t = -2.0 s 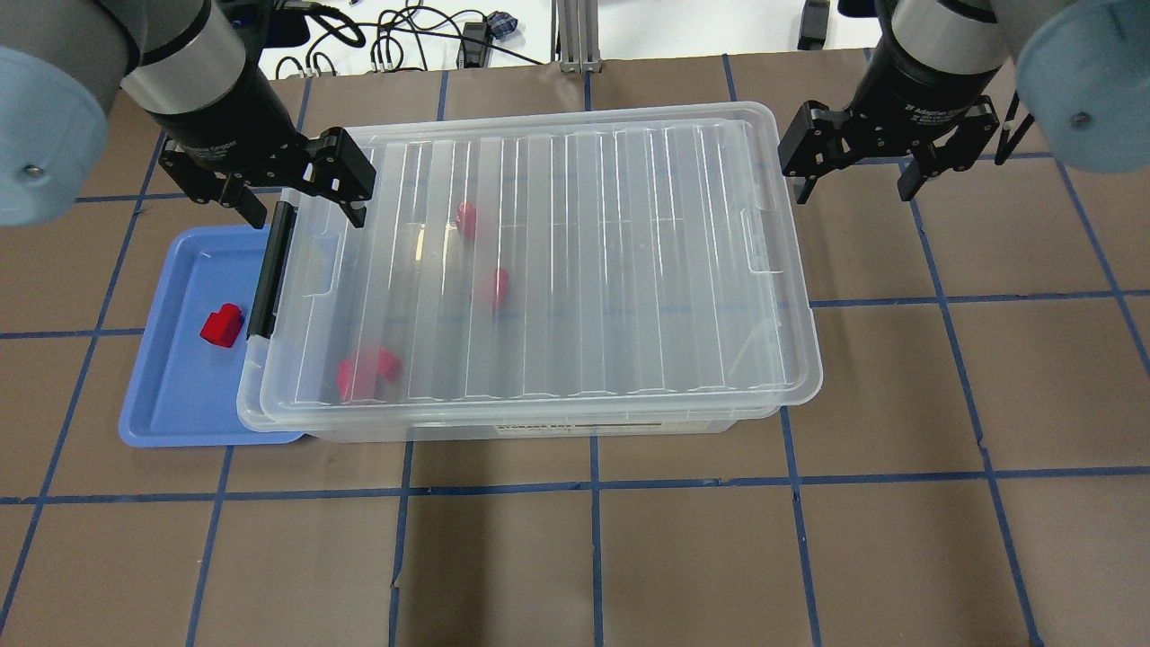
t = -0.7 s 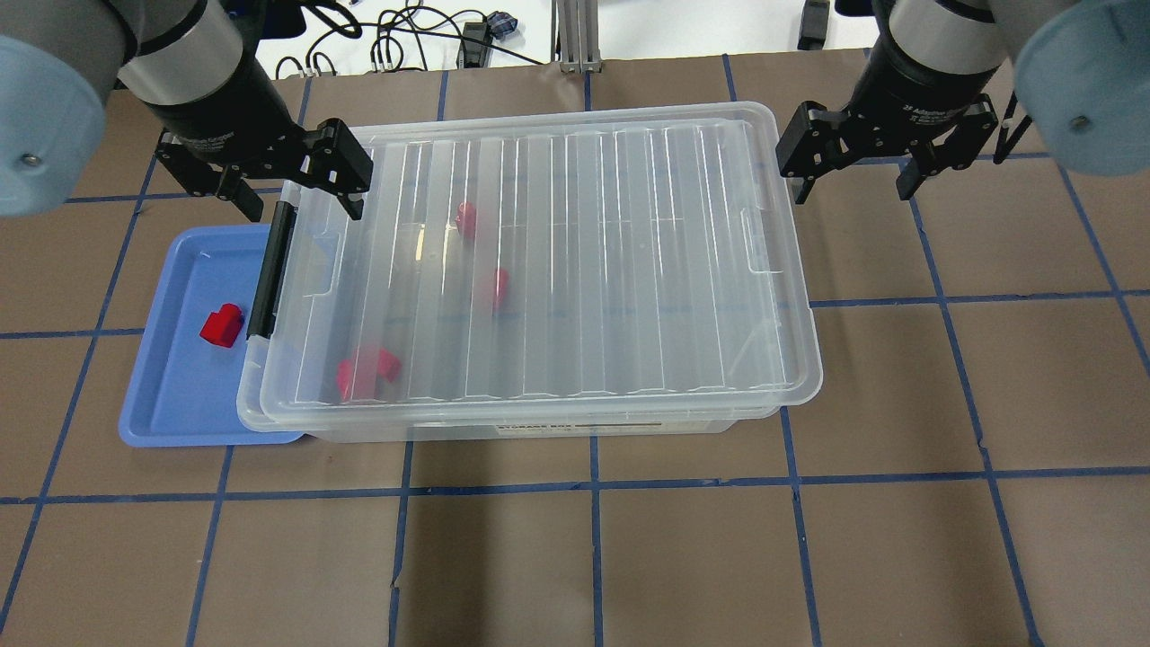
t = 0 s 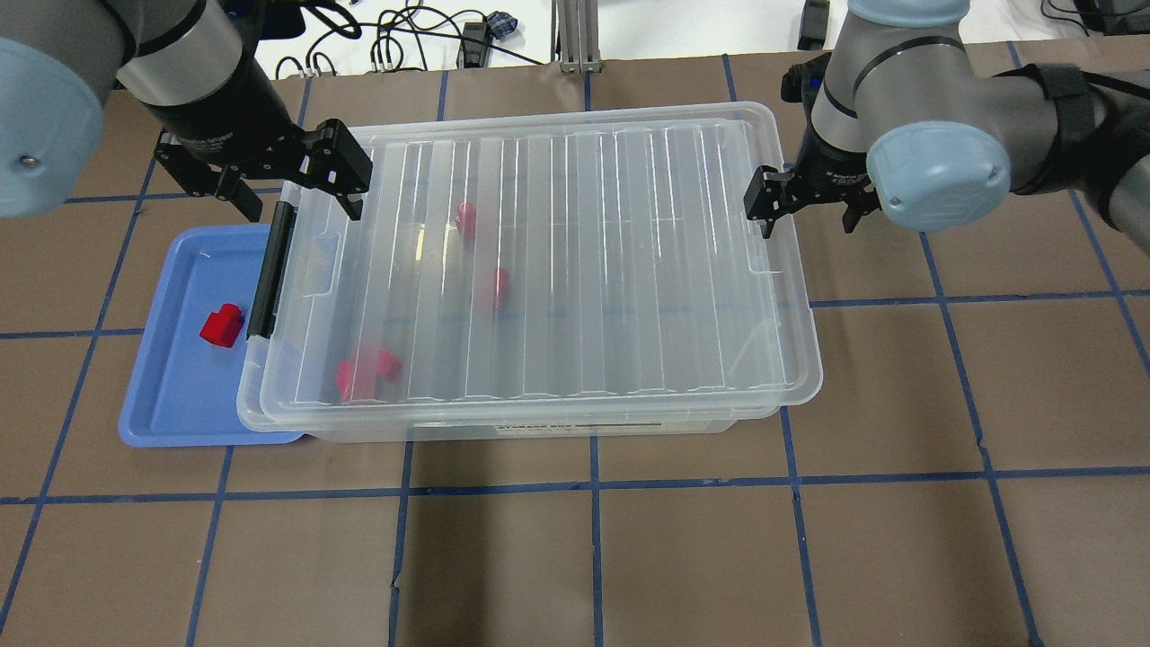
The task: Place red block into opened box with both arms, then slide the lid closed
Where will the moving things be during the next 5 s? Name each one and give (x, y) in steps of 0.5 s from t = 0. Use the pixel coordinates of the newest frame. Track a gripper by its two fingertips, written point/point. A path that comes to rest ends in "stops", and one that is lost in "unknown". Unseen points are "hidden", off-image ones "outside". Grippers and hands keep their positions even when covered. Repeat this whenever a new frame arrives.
clear plastic lid: (535, 259) (562, 257) (608, 257) (644, 257) (683, 259) (703, 261) stops
red block: (221, 325) (221, 325) (221, 325) (221, 325) (221, 325) (221, 324) (215, 313) (210, 302) (247, 268) (296, 228) (343, 221)
robot's left gripper: (263, 215)/(355, 212) (262, 217)/(354, 214) (220, 220)/(312, 214) (159, 245)/(233, 246) (161, 283)/(217, 289) (195, 312)/(244, 320) (200, 338)/(237, 343) (193, 303)/(214, 304) (189, 220)/(210, 221) (289, 213)/(313, 214) (356, 248)/(379, 248)
robot's right gripper: (769, 228)/(844, 223) (795, 231)/(872, 223) (844, 223)/(925, 213) (879, 222)/(963, 215) (926, 227)/(1015, 224) (953, 231)/(1045, 231) (936, 202)/(1030, 202) (839, 161)/(935, 168) (810, 165)/(906, 172) stops

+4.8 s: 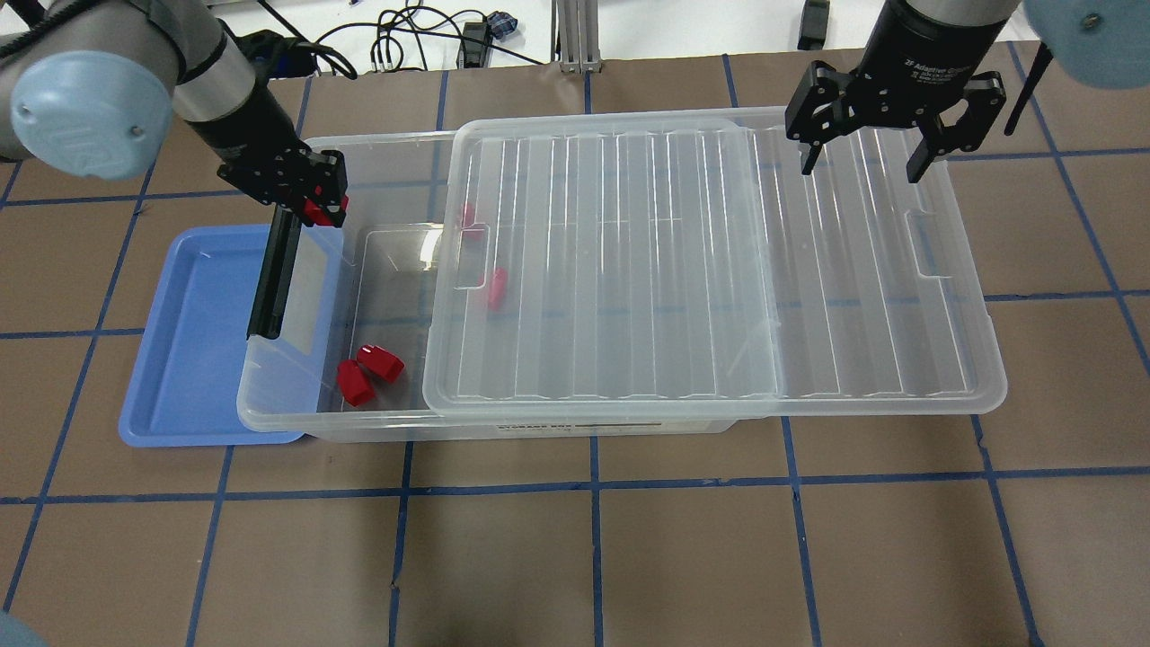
red block: (322, 207) (364, 238) (382, 271) (401, 291) (404, 301) stops
robot's left gripper: (335, 231)/(359, 231) (366, 264)/(389, 263) (379, 288)/(402, 287) (395, 305)/(417, 303) (388, 313)/(412, 312) (349, 265)/(414, 260) (310, 215)/(386, 210) (276, 179)/(363, 175) (256, 182)/(346, 181) (264, 183)/(353, 183) (269, 185)/(357, 185)
robot's right gripper: (810, 167)/(907, 175) (811, 168)/(908, 175) (811, 167)/(907, 175) (810, 167)/(907, 174) (811, 165)/(907, 173) (816, 163)/(912, 171) (902, 147)/(1000, 158) (1026, 188)/(1122, 187) (1024, 262)/(1113, 262) (1007, 277)/(1094, 278) (971, 268)/(1055, 267)

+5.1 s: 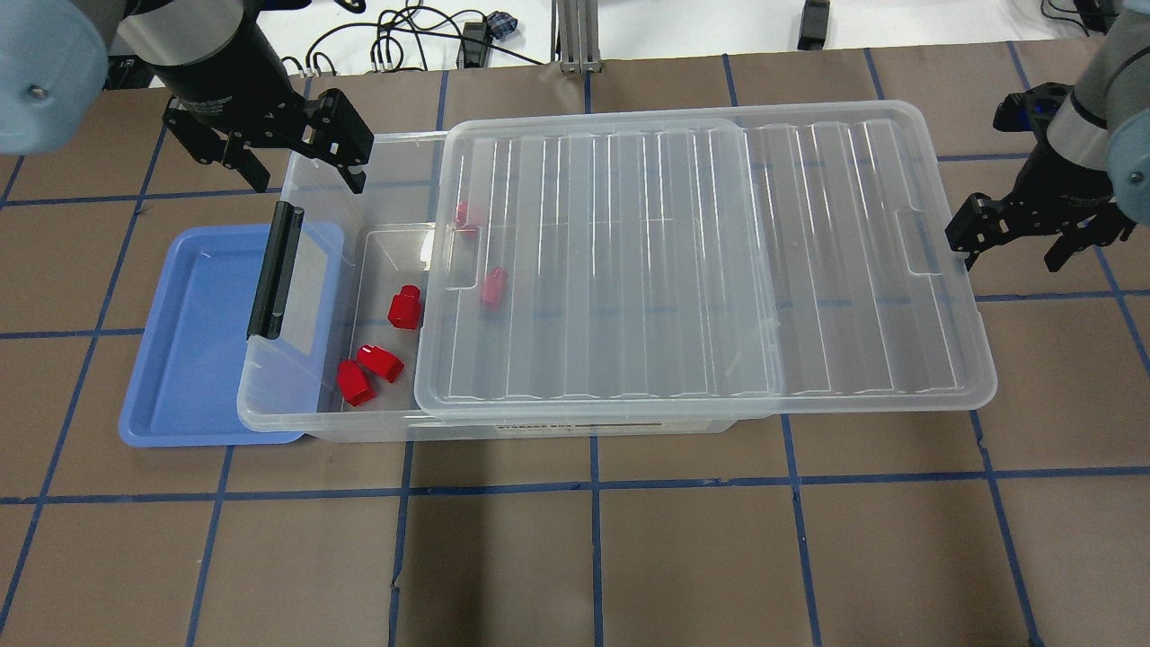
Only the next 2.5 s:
clear plastic lid: (694, 259) (627, 257) (572, 258) (541, 259) (532, 259) (532, 259)
robot's right gripper: (966, 266)/(1050, 265) (902, 252)/(983, 252) (831, 245)/(911, 243) (795, 234)/(874, 230) (807, 191)/(893, 188) (811, 175)/(908, 178)

